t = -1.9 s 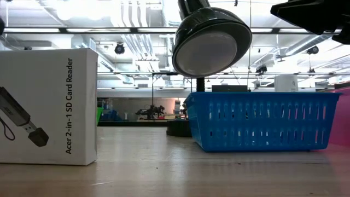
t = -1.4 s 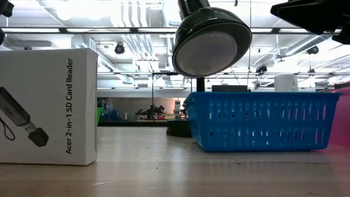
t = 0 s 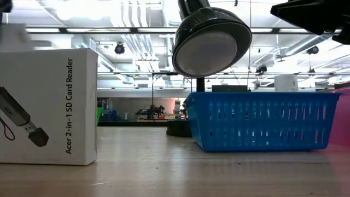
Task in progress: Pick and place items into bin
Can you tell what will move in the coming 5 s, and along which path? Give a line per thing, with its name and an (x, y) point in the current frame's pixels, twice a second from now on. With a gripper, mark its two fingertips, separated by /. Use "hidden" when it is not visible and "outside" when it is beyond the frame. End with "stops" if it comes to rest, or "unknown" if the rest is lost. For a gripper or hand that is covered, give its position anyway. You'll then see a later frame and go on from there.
robot's left gripper: outside (46, 48)/(47, 48) (70, 63)/(71, 64) (71, 78)/(72, 79) (69, 86)/(70, 87) (67, 92)/(69, 95) (71, 80)/(74, 83) (97, 57)/(97, 55) (127, 36)/(126, 28) (149, 26)/(151, 3) (116, 10)/outside
robot's right gripper: (277, 13)/(271, 11) (277, 13)/(271, 11) (277, 14)/(271, 12) (277, 19)/(271, 17) (277, 20)/(271, 17) (277, 20)/(271, 17) (277, 20)/(271, 17) (277, 20)/(271, 18) (277, 23)/(271, 20) stops

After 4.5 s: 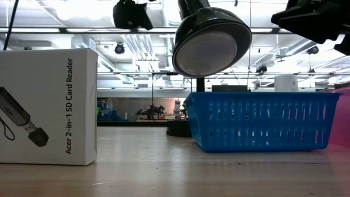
white Acer card reader box: (17, 107) (17, 107) (17, 107) (17, 107) (17, 107) (17, 107) (17, 107) (22, 107) (35, 90) (46, 77) (50, 74)
robot's left gripper: (149, 26)/(151, 3) (116, 10)/outside (103, 33)/(93, 3) (82, 38)/(69, 4) (73, 45)/(58, 17) (60, 48)/(33, 14) (50, 77)/(23, 63) (47, 91)/(27, 88) (38, 84)/(36, 84) (47, 63)/(47, 63) (82, 50)/(83, 51)

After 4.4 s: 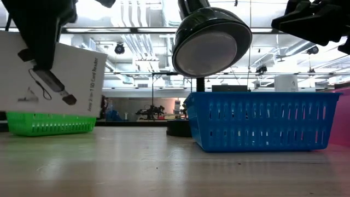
white Acer card reader box: (45, 77) (49, 75) (53, 72) (57, 70) (54, 81) (55, 90) (55, 98) (52, 102) (51, 107) (52, 115) (53, 120)
robot's left gripper: (50, 66)/(50, 66) (78, 50)/(79, 50) (85, 57)/(86, 58) (58, 62)/(59, 62) (56, 72)/(57, 73) (54, 81)/(55, 82) (54, 88)/(55, 90) (54, 88)/(56, 93) (56, 83)/(60, 92) (70, 72)/(75, 79) (42, 45)/(55, 39)

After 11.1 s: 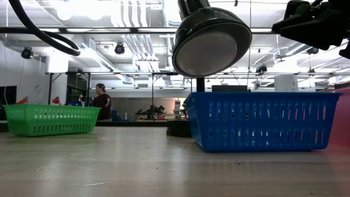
black box with sticker: hidden hidden hidden hidden (198, 8) (202, 25) (209, 53) (211, 64) (212, 70) (236, 115) (263, 135)
robot's left gripper: outside outside outside outside outside (214, 21)/(219, 17) (217, 53)/(224, 53) (215, 62)/(223, 63) (215, 69)/(223, 69) (215, 70)/(228, 68) (215, 70)/(229, 68)

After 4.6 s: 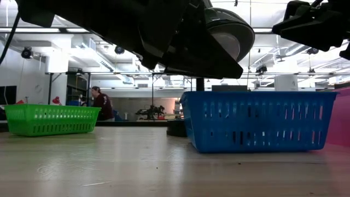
black box with sticker: (242, 126) (268, 137) stops
robot's left gripper: (215, 70)/(228, 68) (215, 68)/(228, 66) (218, 31)/(232, 15) (194, 36)/(202, 19) (125, 40)/(135, 3) (3, 32)/outside outside outside outside outside outside

